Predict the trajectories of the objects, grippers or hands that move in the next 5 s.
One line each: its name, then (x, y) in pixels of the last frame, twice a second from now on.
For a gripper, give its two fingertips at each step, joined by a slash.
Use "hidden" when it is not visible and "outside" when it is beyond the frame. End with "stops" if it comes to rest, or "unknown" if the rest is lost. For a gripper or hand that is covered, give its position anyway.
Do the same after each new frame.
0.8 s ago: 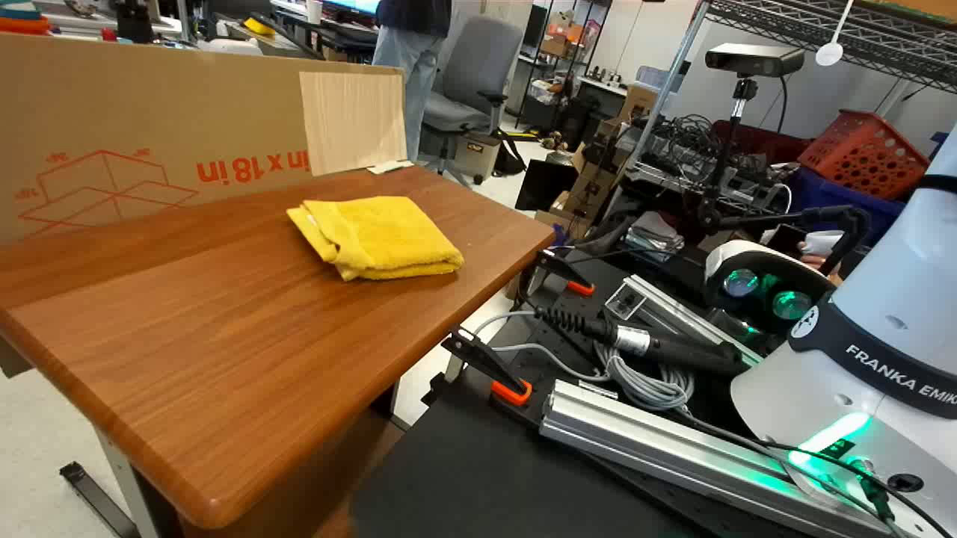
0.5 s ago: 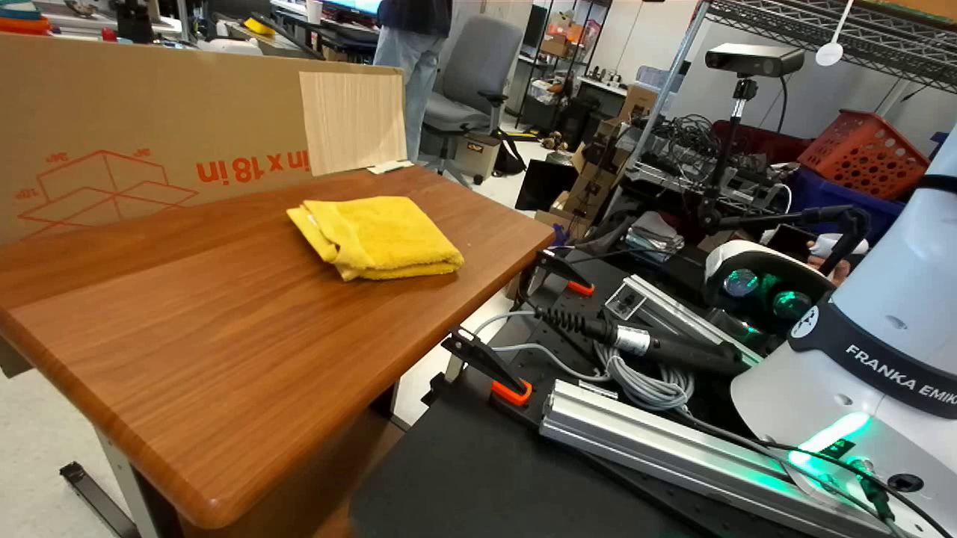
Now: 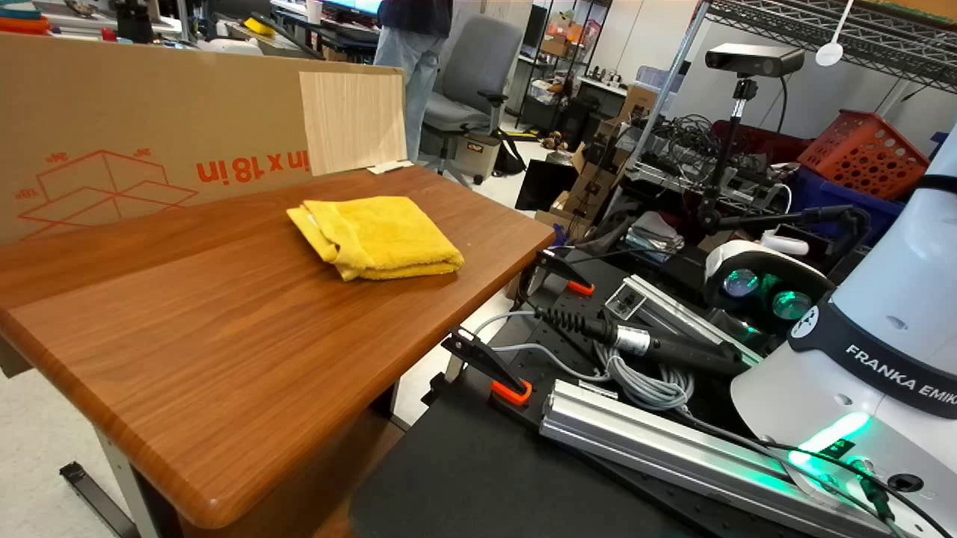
gripper: outside outside (404, 24)/outside (488, 74)/(447, 84) (501, 72)/(475, 85) (487, 82)/(488, 103) (440, 104)/(451, 125) (397, 138)/(400, 170) (391, 134)/(390, 165) (341, 190)/(309, 221) (364, 227)/(329, 258)

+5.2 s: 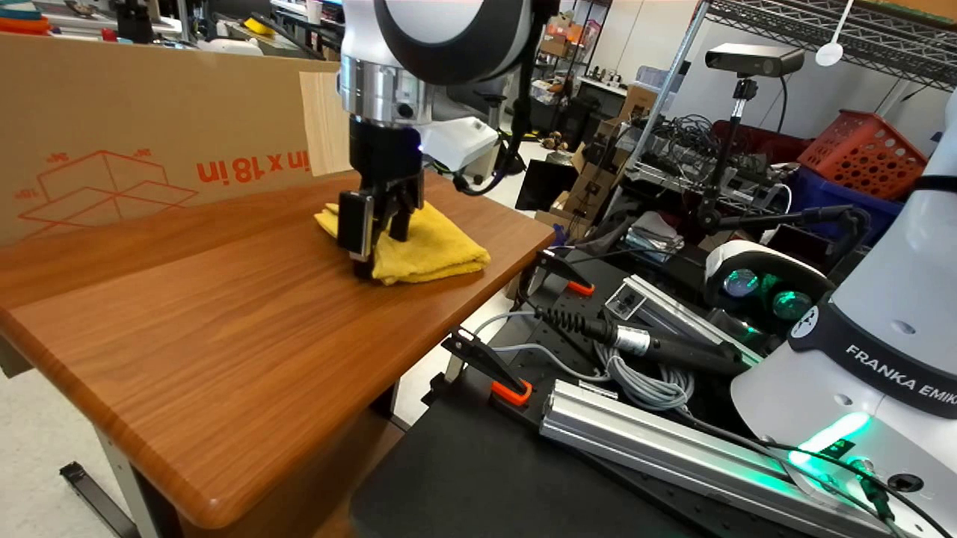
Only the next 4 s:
folded yellow towel: (407, 242) (421, 247) (347, 259) (301, 260) (265, 256) (222, 262) (217, 266) (324, 240) (425, 236)
gripper: (393, 243)/(361, 272) (416, 257)/(383, 283) (328, 257)/(276, 294) (260, 261)/(182, 299) (229, 247)/(141, 281) (173, 268)/(66, 312) (181, 274)/(77, 317) (290, 247)/(220, 273) (394, 242)/(343, 258)

